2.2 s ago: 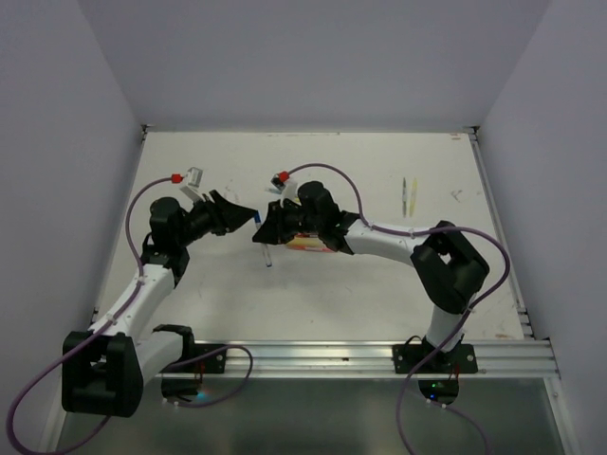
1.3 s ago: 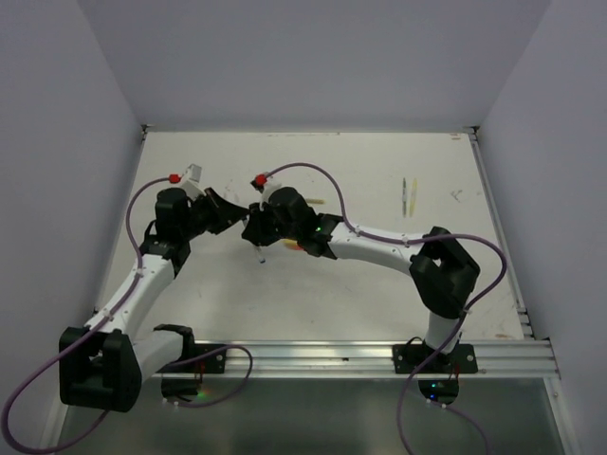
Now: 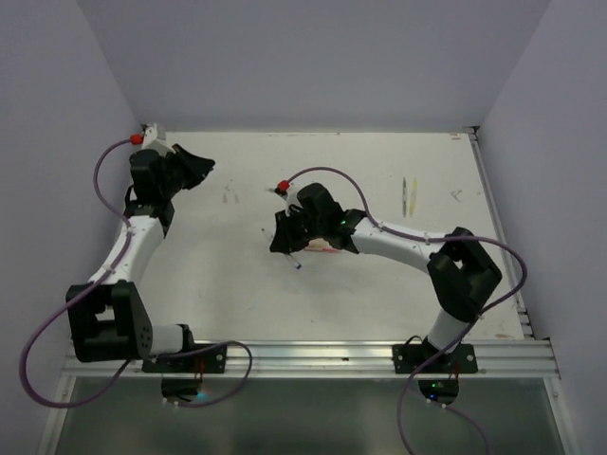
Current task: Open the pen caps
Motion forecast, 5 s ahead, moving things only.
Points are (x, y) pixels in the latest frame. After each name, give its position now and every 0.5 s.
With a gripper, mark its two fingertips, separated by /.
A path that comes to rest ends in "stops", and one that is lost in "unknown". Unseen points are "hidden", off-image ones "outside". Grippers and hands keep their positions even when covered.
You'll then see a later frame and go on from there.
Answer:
white marker with blue end: (282, 248) (355, 206) (400, 182) (409, 181) (409, 182) (421, 197) (427, 200) (424, 202) (425, 207) stops
robot's left gripper: (210, 163)/(212, 162) (210, 199)/(212, 198) (212, 196)/(214, 195) (211, 199)/(217, 196) (211, 198)/(221, 193) (207, 197)/(220, 191) (208, 182)/(221, 175) (217, 180)/(230, 174) (218, 183)/(231, 176) (218, 183)/(232, 177) (221, 188)/(234, 182)
robot's right gripper: (273, 247)/(275, 246) (368, 176)/(372, 177) (391, 180)/(395, 181) (405, 176)/(409, 177) (404, 177)/(408, 179) (418, 195)/(422, 196) (425, 199)/(428, 200) (423, 202)/(427, 203) (421, 202)/(428, 204) (420, 201)/(429, 204) (403, 178)/(415, 180)

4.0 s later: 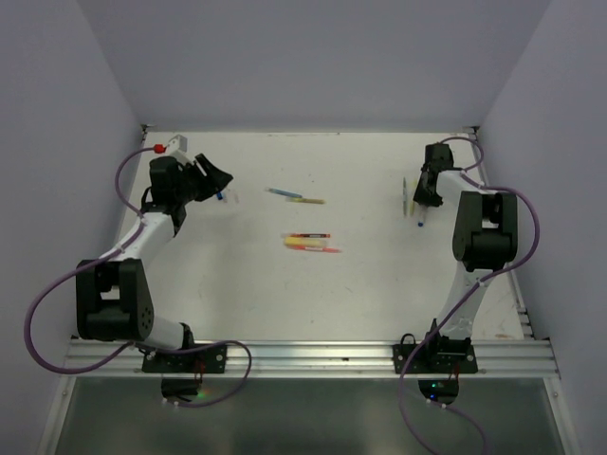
light blue pen: (284, 192) (284, 192) (284, 192) (284, 192) (284, 192) (283, 192) (282, 192) (280, 184) (285, 189) (298, 238) (313, 258)
clear bluish pen cap: (270, 190) (270, 190) (270, 190) hidden hidden hidden hidden hidden (273, 179) (285, 226) (301, 246)
slim dark yellow pen: (306, 200) (306, 200) (306, 200) (306, 200) (306, 200) (306, 201) (307, 209) (312, 230) stops
clear yellowish pen cap: (293, 199) (293, 199) (293, 199) (293, 199) (293, 199) (293, 201) (293, 211) (298, 231) (299, 231) hidden (299, 231)
robot's left gripper: (218, 182)/(231, 176) (219, 183)/(232, 176) (221, 189)/(234, 183) (220, 196)/(232, 190) (225, 201)/(238, 196) (227, 201)/(240, 196) (228, 205)/(240, 200) (229, 207)/(241, 201) (234, 206)/(244, 200) (256, 223)/(264, 219) (257, 221)/(264, 216)
robot's right gripper: (421, 202)/(429, 204) (420, 201)/(430, 204) (395, 175)/(408, 176) (310, 185)/(319, 180) (275, 187)/(284, 179) (274, 197)/(282, 189) (275, 191)/(276, 189) (269, 184)/(270, 183) (275, 163)/(276, 163) (291, 230)/(291, 230) (305, 250)/(306, 249)

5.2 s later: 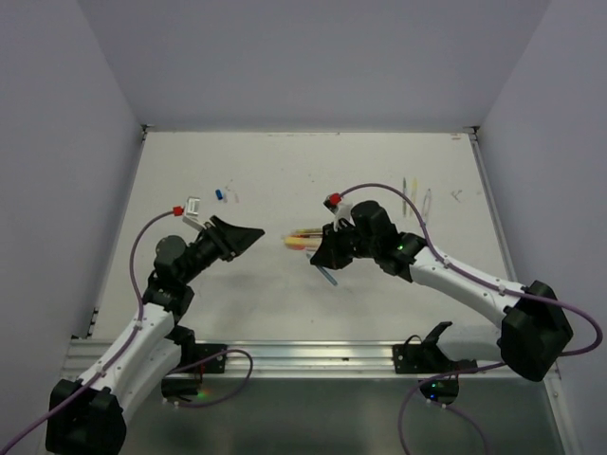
light blue pen: (321, 267) (314, 259) (310, 257) (306, 258) (305, 258) (305, 250) (310, 256) (338, 254) (388, 210) (435, 218) (442, 221)
clear bluish pen cap: (309, 255) (303, 247) (299, 245) (296, 244) (295, 244) (298, 237) (298, 216) hidden hidden hidden hidden
robot's left gripper: (256, 234)/(263, 230) (281, 247)/(288, 243) (294, 239)/(300, 235) (299, 237)/(300, 236) (298, 235)/(298, 235) (300, 225)/(301, 225) (305, 216)/(305, 216) (274, 162)/(274, 162) (200, 191)/(201, 191) (195, 197)/(196, 197) (203, 201)/(204, 200)
robot's right gripper: (312, 260)/(313, 260) (305, 249)/(305, 249) (300, 248)/(301, 247) (297, 248)/(297, 247) (298, 257)/(303, 254) (301, 248)/(302, 248) (306, 241)/(308, 240) (310, 283)/(311, 282) (384, 208)/(385, 209) (449, 217)/(450, 218) (440, 222)/(442, 223)

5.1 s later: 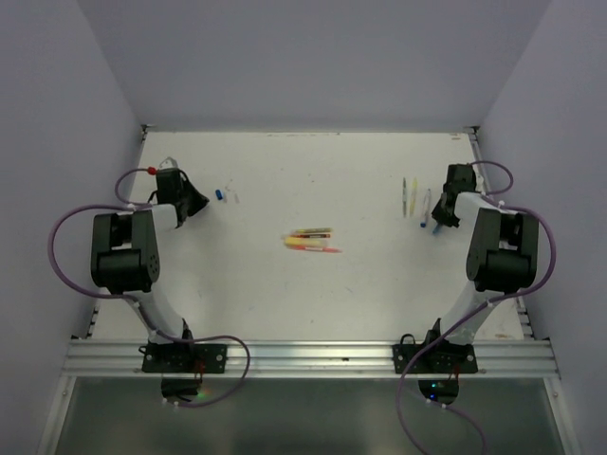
slim dark yellow pen: (313, 230) (313, 230) (313, 230) (313, 230) (313, 230) (313, 230) (313, 230) (313, 229) (313, 225) (314, 214) (307, 240)
clear yellowish pen cap: (299, 231) (299, 231) (299, 231) (299, 231) (299, 231) (299, 231) (299, 231) (299, 226) (301, 218) (305, 204) (299, 227)
robot's left gripper: (205, 201)/(206, 200) (208, 199)/(212, 195) (206, 198)/(214, 191) (207, 196)/(216, 189) (208, 194)/(218, 188) (215, 202)/(224, 196) (217, 203)/(225, 197) (217, 204)/(225, 198) (218, 205)/(227, 199) (228, 205)/(236, 200) (250, 209)/(259, 205)
robot's right gripper: (440, 221)/(442, 222) (439, 219)/(441, 220) (437, 217)/(440, 218) (432, 214)/(439, 217) (368, 173)/(378, 172) (320, 217)/(326, 212) (314, 228)/(318, 222) (313, 232)/(317, 227) (313, 225)/(313, 225) (317, 212)/(317, 212) (306, 251)/(307, 250)

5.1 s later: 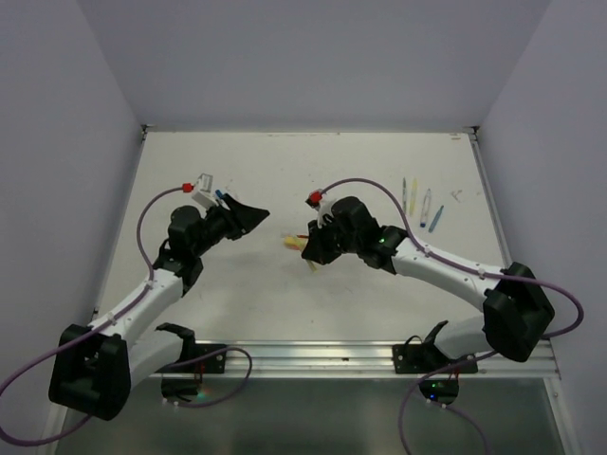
slim dark yellow pen: (304, 252) (301, 248) (297, 250) (294, 251) (292, 251) (289, 250) (286, 246) hidden (387, 235) (404, 243) (402, 244)
clear yellowish pen cap: (296, 238) (293, 233) (289, 236) (287, 237) (286, 237) (284, 235) (280, 228) hidden hidden hidden hidden
robot's left gripper: (259, 215)/(267, 211) (280, 230)/(288, 227) (284, 231)/(292, 227) (287, 229)/(291, 227) (288, 229)/(290, 228) (286, 230)/(287, 229) (275, 208)/(277, 206) (251, 187)/(254, 186) (238, 227)/(241, 226) (230, 229)/(233, 229) (231, 225)/(233, 225)
robot's right gripper: (304, 254)/(305, 253) (300, 250)/(300, 249) (296, 251)/(297, 251) (293, 252)/(294, 252) (290, 253)/(292, 252) (287, 254)/(288, 254) (288, 258)/(289, 258) (319, 257)/(320, 256) (384, 236)/(385, 236) (404, 246)/(404, 246) (401, 245)/(402, 245)

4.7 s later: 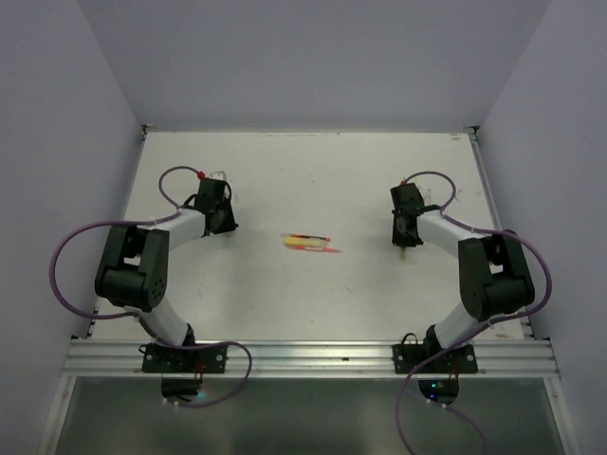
pink pen: (314, 249) (314, 249) (314, 249) (314, 249) (314, 249) (314, 249) (314, 249) (313, 256) (313, 268) (312, 284) (311, 298)
robot's left gripper: (230, 226)/(233, 226) (231, 224)/(234, 224) (229, 224)/(237, 222) (226, 224)/(235, 221) (221, 209)/(234, 207) (228, 220)/(241, 217) (231, 219)/(243, 217) (231, 219)/(243, 216) (232, 220)/(244, 217) (236, 219)/(248, 217) (245, 221)/(256, 218)
robot's right gripper: (403, 244)/(404, 244) (399, 245)/(400, 245) (397, 245)/(400, 245) (392, 244)/(402, 245) (362, 226)/(377, 222) (333, 232)/(344, 226) (315, 237)/(325, 230) (310, 238)/(319, 230) (314, 234)/(316, 232) (314, 230)/(315, 229) (317, 246)/(318, 245)

